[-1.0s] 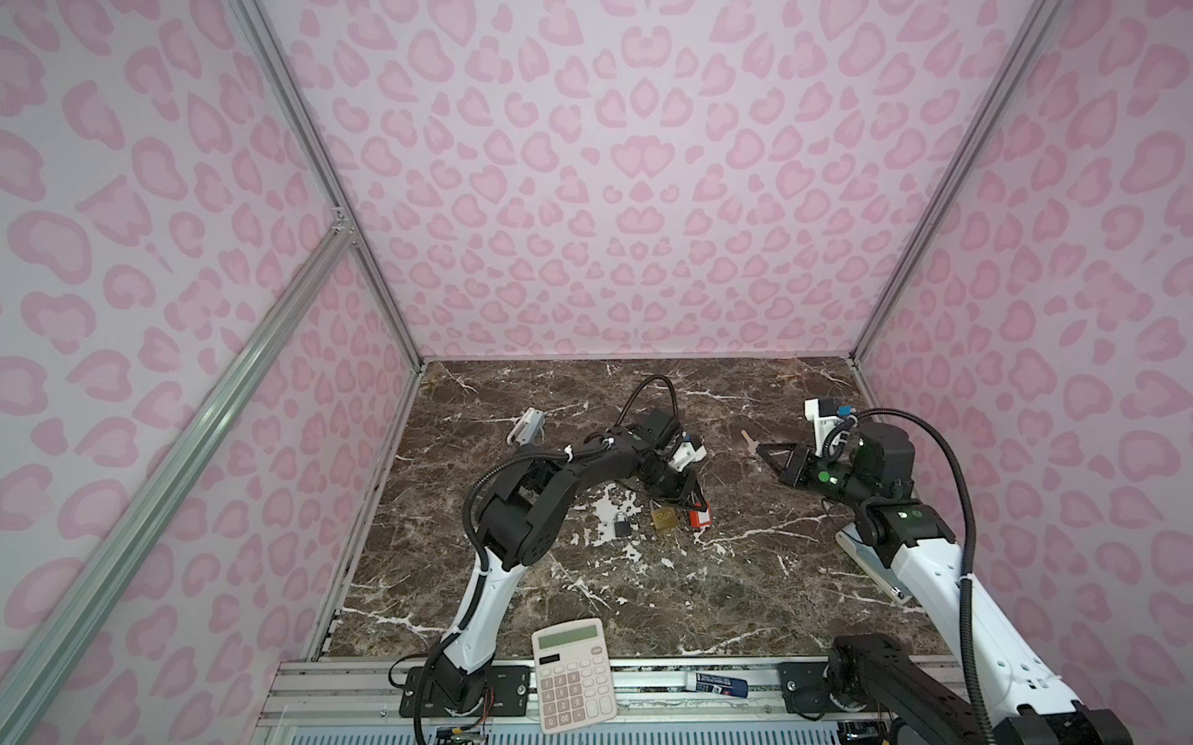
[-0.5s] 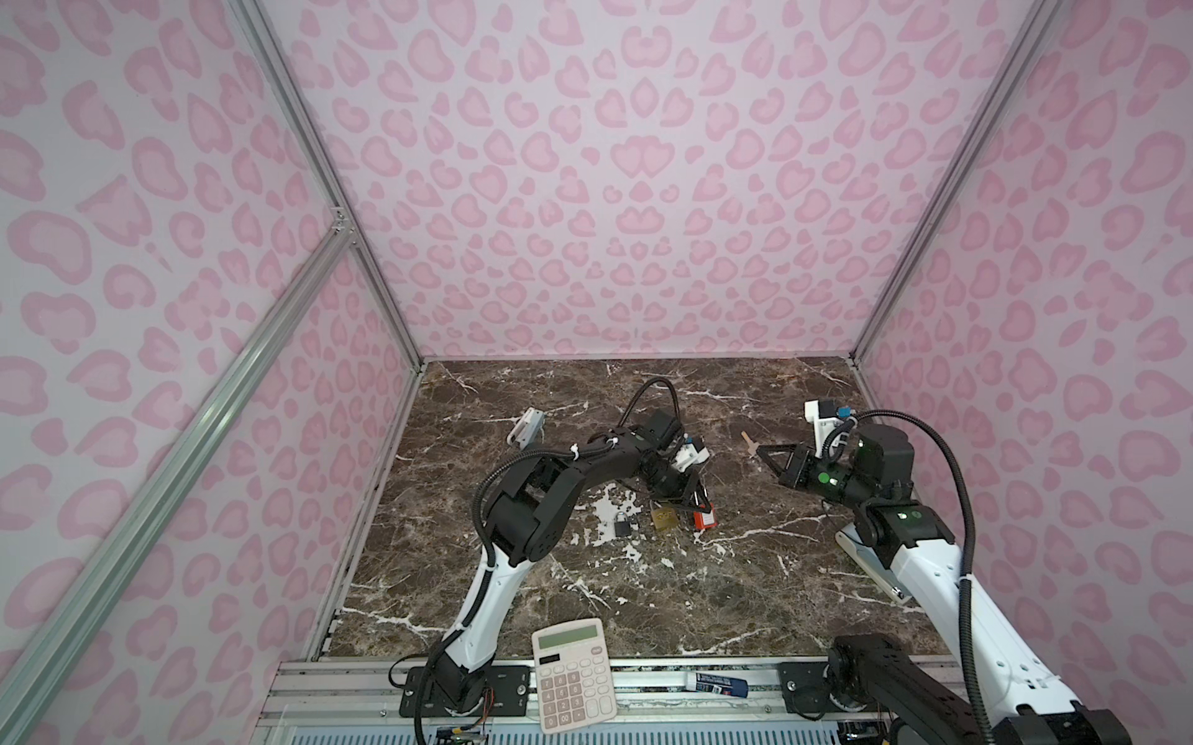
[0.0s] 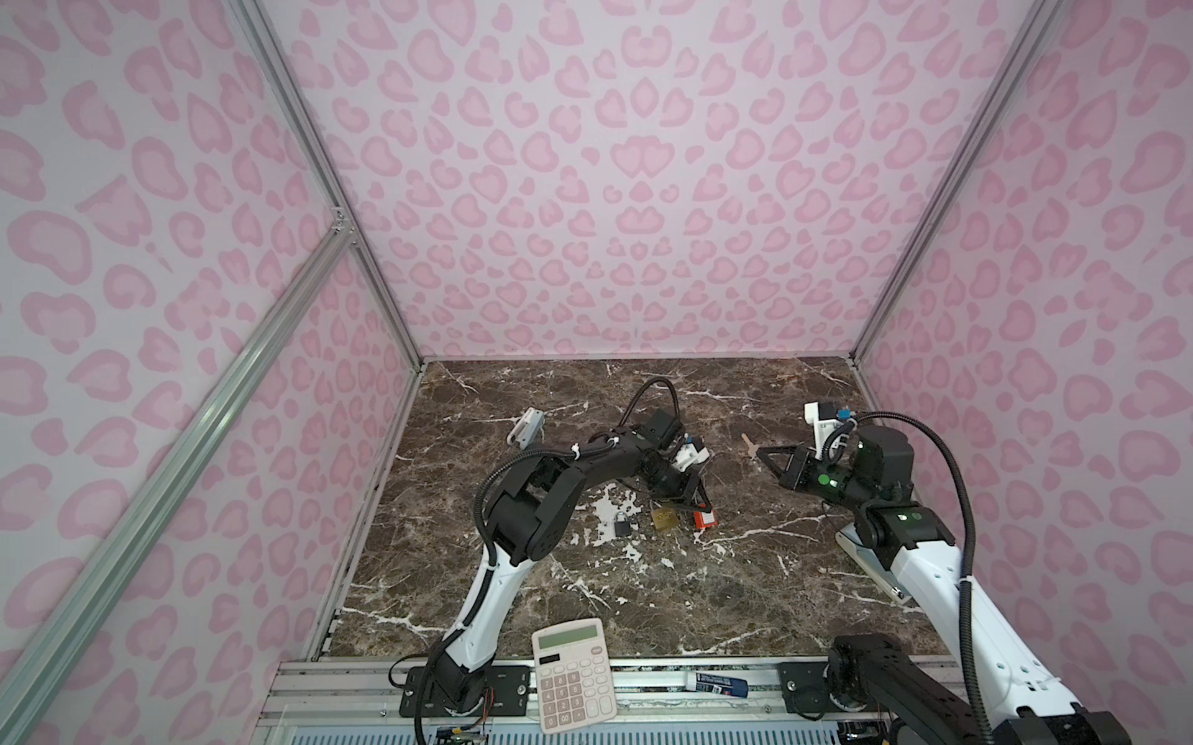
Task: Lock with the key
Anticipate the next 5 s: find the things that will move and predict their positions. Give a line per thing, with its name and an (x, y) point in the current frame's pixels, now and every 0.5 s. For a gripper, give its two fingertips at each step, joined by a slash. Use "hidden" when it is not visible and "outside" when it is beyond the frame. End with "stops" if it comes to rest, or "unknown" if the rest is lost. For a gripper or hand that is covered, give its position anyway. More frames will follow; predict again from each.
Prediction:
small key: (751, 445) (751, 447) (751, 447) (750, 480) (739, 497) (726, 511) stops
robot's left gripper: (703, 511)/(712, 511) (699, 510)/(713, 510) (694, 501)/(709, 502) (685, 487)/(701, 489) (674, 463)/(690, 464) (672, 463)/(688, 464) (672, 462)/(687, 463) (663, 451)/(685, 453) (580, 419)/(620, 431) (477, 431)/(529, 436) (430, 479)/(480, 468)
robot's right gripper: (758, 451)/(759, 451) (758, 452)/(759, 452) (758, 452)/(759, 452) (755, 474)/(755, 475) (737, 514)/(738, 515) (731, 515)/(732, 515) (725, 516)/(725, 517) (724, 500)/(743, 519) (744, 472)/(784, 488) (782, 458)/(831, 466) (793, 455)/(842, 463)

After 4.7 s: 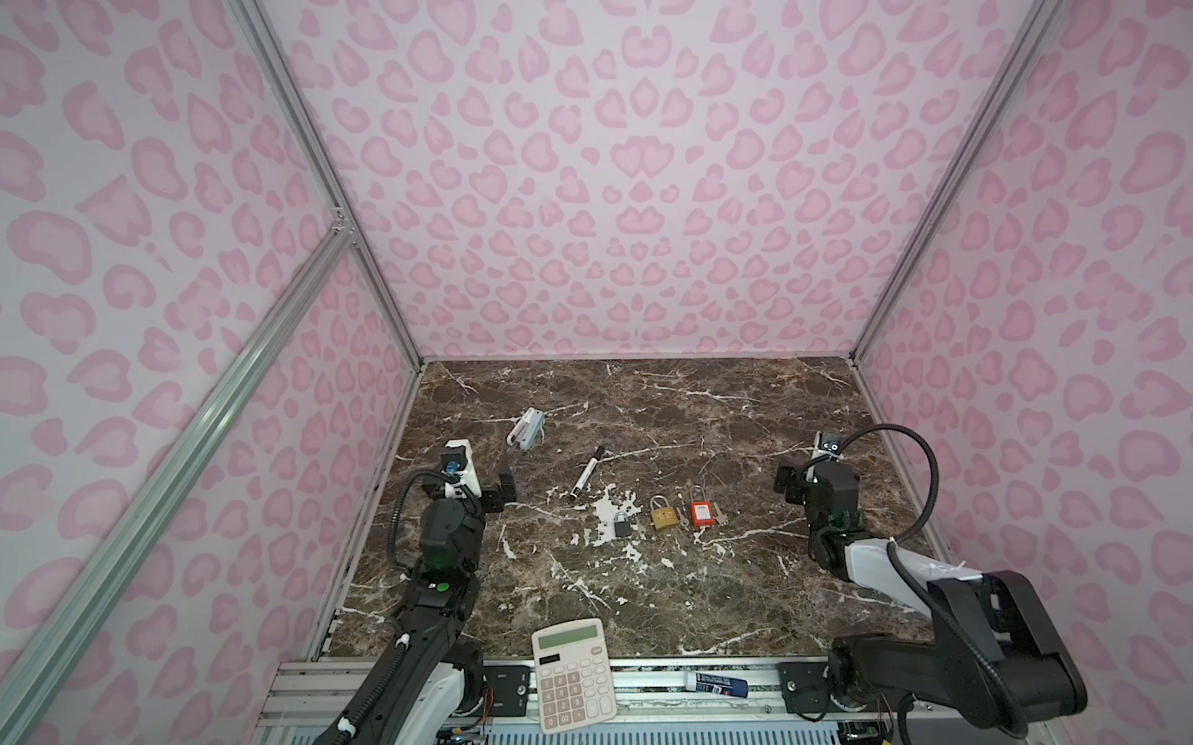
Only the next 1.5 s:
robot's left gripper: (451, 455)/(503, 452) (433, 481)/(481, 469) (459, 462)/(503, 457) (460, 457)/(504, 453)

